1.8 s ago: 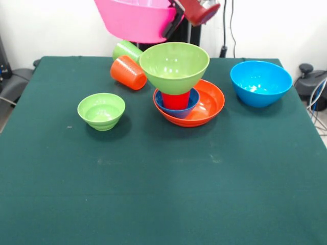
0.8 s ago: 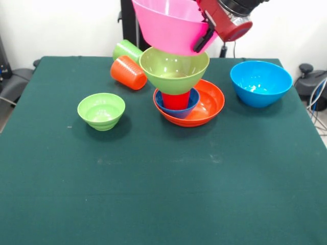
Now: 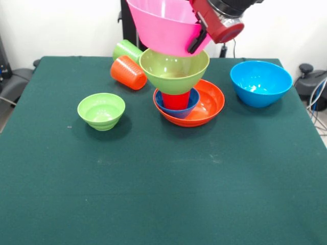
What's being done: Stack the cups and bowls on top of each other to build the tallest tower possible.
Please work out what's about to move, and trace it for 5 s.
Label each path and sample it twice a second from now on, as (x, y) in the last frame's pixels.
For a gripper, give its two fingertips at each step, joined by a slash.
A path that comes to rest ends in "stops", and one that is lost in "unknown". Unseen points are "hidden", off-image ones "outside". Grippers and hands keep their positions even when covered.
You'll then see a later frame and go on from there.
large pink bowl: (171, 25) (163, 29) (159, 32) (160, 33) (162, 36) (167, 42) (172, 49) stops
gripper: (187, 48)/(187, 48) (173, 53)/(173, 53) (170, 56)/(170, 56) (173, 56)/(173, 56) (175, 58)/(175, 58) (180, 63)/(180, 63) (188, 70)/(188, 70) (191, 72)/(188, 68) (194, 77)/(185, 62) (195, 76)/(185, 61) (201, 73)/(190, 58)

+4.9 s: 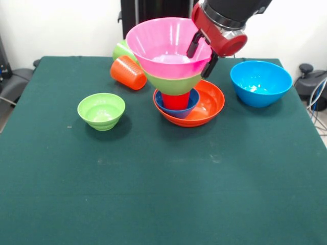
gripper: (200, 74)/(189, 59) (220, 66)/(209, 49) (232, 67)/(220, 49) (240, 71)/(228, 52) (251, 67)/(239, 48) (270, 68)/(259, 48) (276, 67)/(267, 47) (266, 59)/(259, 39) (257, 61)/(250, 43) (263, 83)/(255, 67) (259, 82)/(252, 66)

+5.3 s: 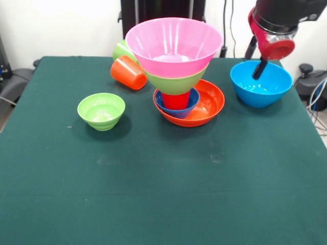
gripper: (252, 75)/(247, 60) (249, 84)/(245, 70) (252, 94)/(248, 82) (251, 92)/(248, 80) (246, 91)/(244, 79) (247, 96)/(246, 85) (246, 101)/(245, 90) (242, 105)/(242, 94) (247, 105)/(247, 96) (252, 98)/(252, 98) (251, 98)/(251, 97)

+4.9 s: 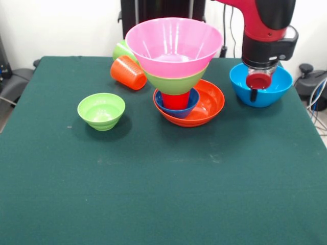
light blue bowl: (261, 84) (242, 62) (260, 4) (270, 3) (255, 4) hidden hidden hidden hidden hidden hidden
gripper: (251, 99)/(251, 98) (257, 75)/(257, 75) (275, 21)/(275, 21) (287, 13)/(287, 13) (265, 7)/(265, 7) outside outside outside outside outside outside

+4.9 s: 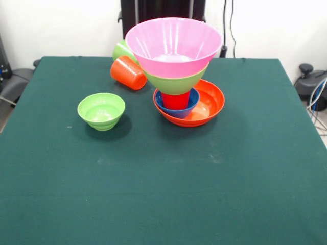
light blue bowl: hidden hidden hidden hidden hidden hidden (91, 1) (86, 2) (85, 7) (97, 15) (107, 21)
gripper: outside outside outside outside outside outside outside outside (93, 4)/(93, 4) (106, 11)/(106, 11) (124, 21)/(124, 21)

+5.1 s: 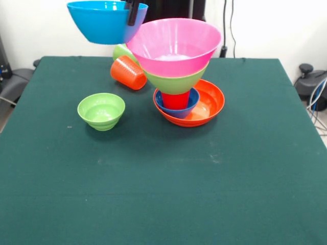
large pink bowl: (173, 47) (165, 46) (132, 52) (144, 51) (167, 44) (179, 40) (177, 39) (172, 38) (168, 38) (165, 44) (165, 46)
light blue bowl: (107, 22) (123, 24) (131, 21) (153, 19) (176, 29) (184, 36) (179, 37) (172, 36) (168, 36) (163, 42) (163, 44)
large green bowl: (174, 68) (168, 66) (144, 67) (153, 65) (170, 62) (179, 60) (177, 59) (174, 58) (171, 58) (169, 63) (169, 64)
red cup: (175, 95) (173, 94) (168, 89) (172, 88) (178, 87) (181, 87) (180, 86) (179, 86) (178, 86) stops
small dark blue bowl: (177, 102) (177, 101) (177, 96) (179, 95) stops
gripper: (127, 23)/(127, 23) (140, 24)/(140, 24) (154, 21)/(154, 21) (177, 17)/(177, 17) (204, 28)/(204, 28) (210, 42)/(210, 42) (203, 45)/(203, 45) (196, 45)/(196, 45) (190, 47)/(190, 47) (190, 56)/(190, 56) (190, 58)/(190, 58)

